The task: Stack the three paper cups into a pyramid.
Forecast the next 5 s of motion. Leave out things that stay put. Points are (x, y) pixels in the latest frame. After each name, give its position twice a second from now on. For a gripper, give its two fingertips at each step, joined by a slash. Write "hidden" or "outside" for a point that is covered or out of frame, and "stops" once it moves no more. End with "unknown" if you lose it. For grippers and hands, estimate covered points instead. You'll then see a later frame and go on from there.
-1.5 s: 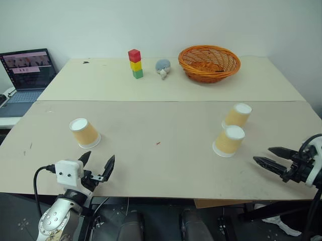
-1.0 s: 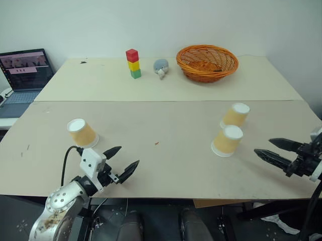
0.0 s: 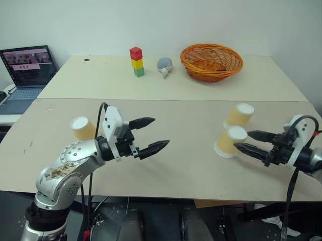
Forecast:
yellow paper cup: (229, 142) (225, 133) (221, 124) (190, 125) (168, 130) (146, 135) (150, 134) stops
left gripper: (155, 119)/(170, 141) (142, 126)/(157, 145) (129, 132)/(145, 150) (125, 135)/(142, 152) (122, 135)/(140, 151) (119, 135)/(138, 150) (134, 133)/(149, 152) (150, 132)/(161, 155) (155, 131)/(165, 155) (151, 129)/(163, 151) (146, 129)/(158, 149)
right gripper: (247, 133)/(233, 144) (239, 119)/(224, 131) (232, 106)/(215, 118) (196, 107)/(184, 121) (169, 113)/(161, 127) (142, 118)/(137, 134) (193, 114)/(184, 125) (248, 113)/(232, 120) (263, 111)/(244, 116) (253, 108)/(235, 112) (247, 105)/(230, 110)

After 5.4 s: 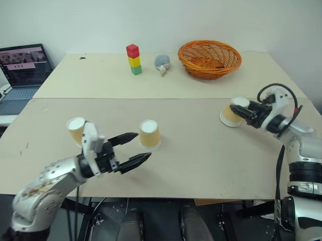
yellow paper cup: (234, 112) (197, 123) (179, 133) (173, 134) (173, 136) (173, 136) (175, 136) stops
yellow paper cup: (84, 132) (84, 132) (84, 132) (84, 132) (84, 132) (84, 132) (86, 130) (88, 130) (88, 130) (93, 128) (118, 113)
left gripper: (138, 134)/(151, 153) (132, 138)/(146, 156) (130, 134)/(146, 151) (130, 134)/(146, 150) (129, 136)/(145, 153) (128, 136)/(144, 152) (96, 138)/(119, 145) (69, 125)/(96, 124) (66, 118)/(91, 113) (76, 116)/(97, 113) (106, 97)/(125, 100)
right gripper: (245, 101)/(230, 105) (205, 106)/(195, 121) (185, 116)/(177, 132) (178, 118)/(171, 134) (175, 119)/(171, 136) (201, 114)/(199, 129) (204, 122)/(201, 139) (203, 123)/(199, 143) (208, 120)/(202, 139) (213, 119)/(206, 137) (217, 120)/(210, 138)

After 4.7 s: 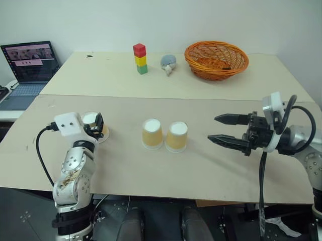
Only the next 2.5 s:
yellow paper cup: (95, 128) (133, 104) (165, 90) (169, 114) stops
left gripper: (80, 116)/(100, 113) (123, 85)/(141, 91) (160, 66)/(176, 81) (169, 93)/(182, 109) (166, 81)/(180, 98) (148, 42)/(166, 54)
right gripper: (214, 118)/(207, 137) (219, 121)/(212, 140) (223, 123)/(216, 142) (225, 124)/(217, 143) (227, 123)/(218, 141) (231, 119)/(222, 136)

